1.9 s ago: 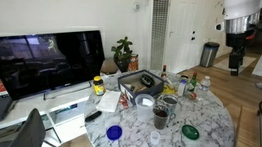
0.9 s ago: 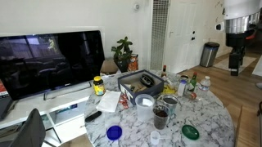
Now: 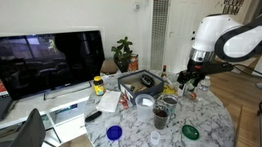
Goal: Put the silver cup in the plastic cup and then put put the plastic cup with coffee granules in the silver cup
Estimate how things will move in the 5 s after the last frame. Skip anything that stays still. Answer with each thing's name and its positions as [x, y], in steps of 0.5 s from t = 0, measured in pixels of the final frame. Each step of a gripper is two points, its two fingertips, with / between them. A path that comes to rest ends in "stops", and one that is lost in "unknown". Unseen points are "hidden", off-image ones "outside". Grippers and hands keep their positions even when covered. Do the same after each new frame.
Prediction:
silver cup: [169, 105] [169, 105] [169, 105] [168, 105] [168, 105] [169, 105] [169, 105] [170, 105] [168, 101] [164, 92] [160, 84]
gripper: [194, 86]/[181, 89] [196, 101]/[184, 104] [195, 104]/[183, 107] [190, 100]/[178, 102] [193, 101]/[181, 103] [191, 98]/[179, 100] [186, 98]/[174, 98] [179, 103]/[174, 102] [179, 102]/[178, 102] [174, 92]/[173, 92] [168, 79]/[168, 79]

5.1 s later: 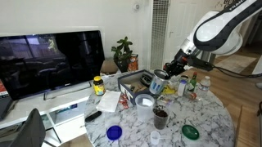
silver cup: [158, 82] [154, 89] [149, 94] [147, 98] [146, 103] [145, 107] stops
gripper: [166, 80]/[166, 80] [162, 87]/[161, 87] [156, 91]/[156, 91] [157, 95]/[154, 96] [160, 96]/[151, 97] [172, 99]/[162, 101] [180, 107]/[171, 110] [179, 111]/[168, 112] [175, 114]/[168, 114] [171, 114]/[170, 114] [171, 113]/[171, 113]

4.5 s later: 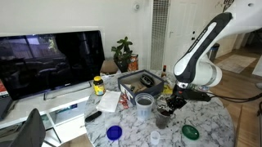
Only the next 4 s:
clear plastic cup with coffee granules: [163, 117] [164, 115] [163, 101] [156, 85] [151, 88] [146, 92] [145, 105] stops
gripper: [171, 114]/[170, 114] [172, 113]/[171, 113] [171, 96]/[170, 96] [163, 80]/[163, 80] [157, 84]/[156, 84] [154, 88]/[153, 89] [154, 91]/[149, 91] [158, 87]/[147, 87] [163, 86]/[152, 87]

